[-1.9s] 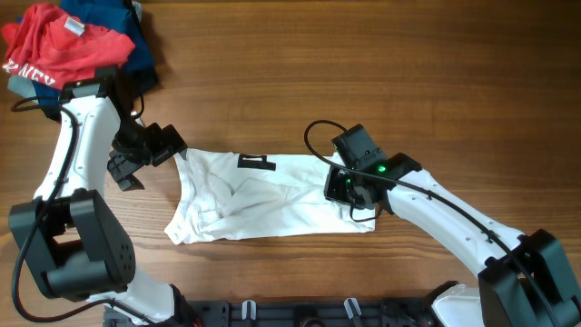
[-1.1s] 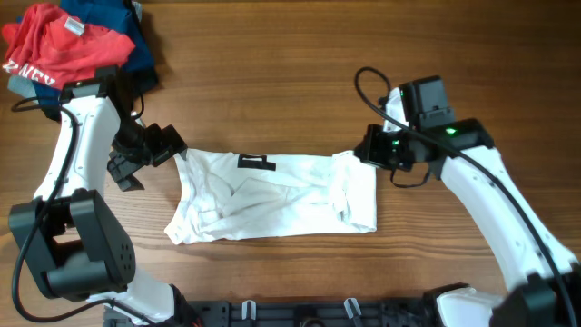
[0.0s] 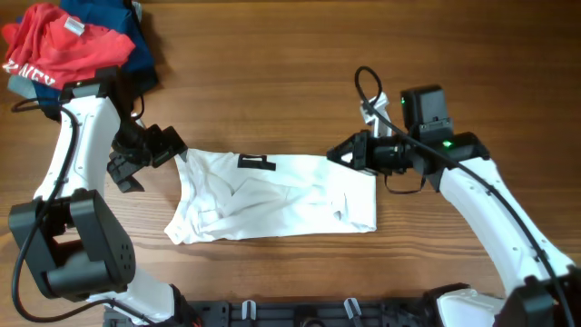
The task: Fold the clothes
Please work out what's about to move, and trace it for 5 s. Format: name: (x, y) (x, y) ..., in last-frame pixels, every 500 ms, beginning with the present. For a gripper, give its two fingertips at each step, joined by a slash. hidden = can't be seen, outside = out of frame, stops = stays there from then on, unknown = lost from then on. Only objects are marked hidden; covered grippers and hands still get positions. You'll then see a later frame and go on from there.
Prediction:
robot's left gripper: (144, 189)/(182, 162) (144, 189)/(182, 162) (144, 189)/(182, 162) (144, 189)/(182, 162) (144, 187)/(182, 161) (146, 187)/(184, 160) (147, 185)/(184, 159) (149, 182)/(186, 159) (155, 207)/(185, 180) (180, 208)/(208, 183) (199, 203)/(214, 194)
robot's right gripper: (329, 157)/(334, 158) (319, 208)/(321, 210) (324, 168)/(332, 171) (319, 168)/(327, 173) (322, 138)/(335, 145) (319, 210)/(333, 217) (336, 186)/(373, 197) (369, 172)/(409, 187) (361, 171)/(400, 182) stops

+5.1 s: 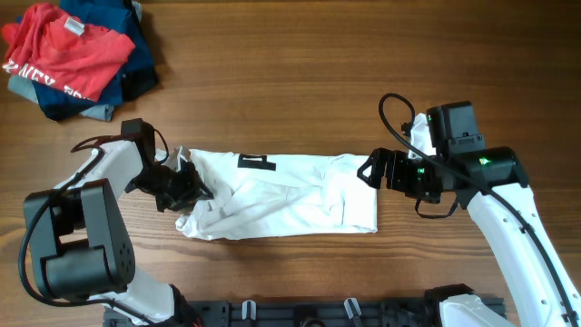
white T-shirt with black print: (274, 195) (241, 189) (258, 192) (275, 195) (280, 196) (283, 196) (284, 196) (284, 196) (284, 196) (286, 196) (289, 194)
robot's left gripper: (203, 199)/(208, 196) (164, 182)/(165, 182) (203, 174)/(204, 174) (262, 181)/(263, 181) (302, 201)/(310, 202) (269, 182)/(295, 180) (246, 183)/(269, 175) (268, 184)/(278, 181) (316, 185)/(316, 185) (342, 159)/(342, 159) (328, 166)/(357, 166)

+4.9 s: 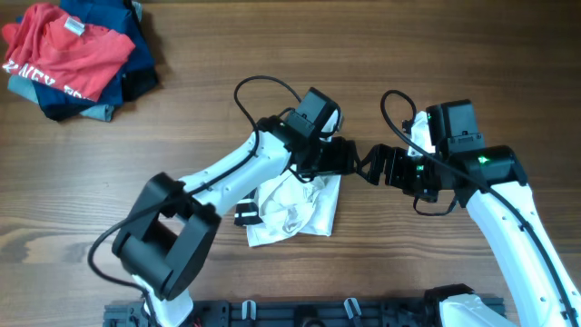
white T-shirt with black print: (289, 194) (289, 194) (290, 195) (305, 198) (305, 198) (305, 198) (307, 199) (320, 203) stops
robot's left gripper: (329, 167)/(357, 166) (279, 165)/(315, 167) (293, 191)/(324, 197) (310, 196)/(326, 200) (316, 198)/(335, 203) (320, 195)/(337, 200) (335, 196)/(335, 196) (351, 202)/(352, 202) (345, 206)/(356, 210) (278, 211)/(313, 217) (310, 231)/(336, 236)
robot's right gripper: (359, 169)/(397, 182) (359, 165)/(396, 178) (359, 162)/(396, 175) (389, 150)/(423, 169) (389, 150)/(423, 168) (389, 150)/(423, 168) (396, 146)/(429, 165) (403, 144)/(436, 165) stops

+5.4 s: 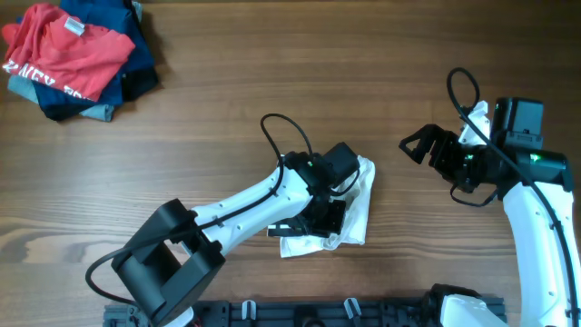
white T-shirt with black print: (322, 203) (322, 203) (323, 204) (324, 205) (324, 205) (325, 205) (330, 203) stops
robot's left gripper: (326, 232)/(326, 232) (347, 222)/(347, 222) (366, 237)/(370, 239) (323, 203)/(357, 211) (235, 186)/(283, 176) (234, 185)/(282, 175) (231, 185)/(280, 175) stops
robot's right gripper: (403, 144)/(436, 165) (405, 136)/(437, 156) (407, 126)/(438, 148) (406, 133)/(434, 153) (346, 162)/(372, 173) (365, 168)/(367, 169) (401, 161)/(403, 162) (375, 154)/(377, 155) (334, 190)/(346, 193) (332, 188)/(345, 191) (331, 190)/(341, 193)

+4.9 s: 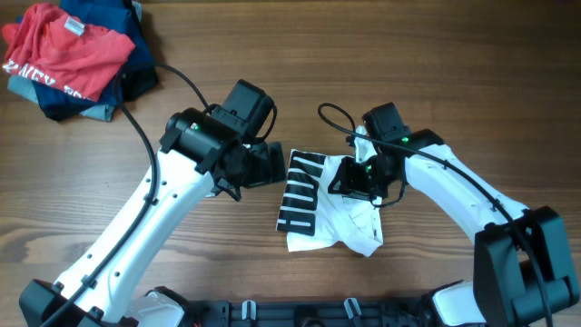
white T-shirt with black print: (333, 201) (333, 201) (334, 201) (335, 202) (336, 201) (344, 196) (356, 193) (356, 194) (360, 198) (375, 198) (326, 126)
robot's left gripper: (228, 185)/(277, 176) (229, 184)/(278, 175) (229, 184)/(278, 175) (229, 184)/(277, 175) (231, 179)/(279, 169) (229, 184)/(277, 175) (261, 147)/(306, 146) (289, 157)/(321, 161) (328, 184)/(354, 189) (348, 192)/(349, 192) (289, 110)/(290, 110)
robot's right gripper: (330, 190)/(340, 193) (327, 192)/(338, 194) (344, 196)/(345, 196) (370, 198)/(371, 198) (328, 168)/(337, 169) (346, 169)/(356, 172) (351, 136)/(390, 144) (372, 160)/(412, 153) (371, 167)/(410, 165) (372, 173)/(412, 172) (378, 178)/(420, 179)

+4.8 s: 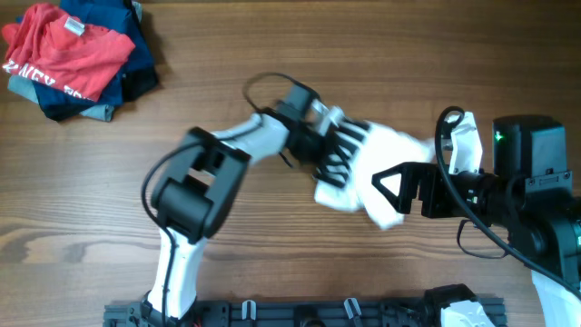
white T-shirt with black print: (374, 167) (254, 65) (172, 15) (121, 26) (100, 31) (100, 35) (97, 35) stops
robot's left gripper: (335, 153)/(336, 154) (225, 73)/(226, 73) outside (56, 17)/(57, 17) (10, 37)/(20, 29) outside/(18, 24) (157, 9)/outside (165, 41)/(196, 38) (135, 44)/(165, 43) (147, 51)/(175, 52) (157, 53)/(158, 53)

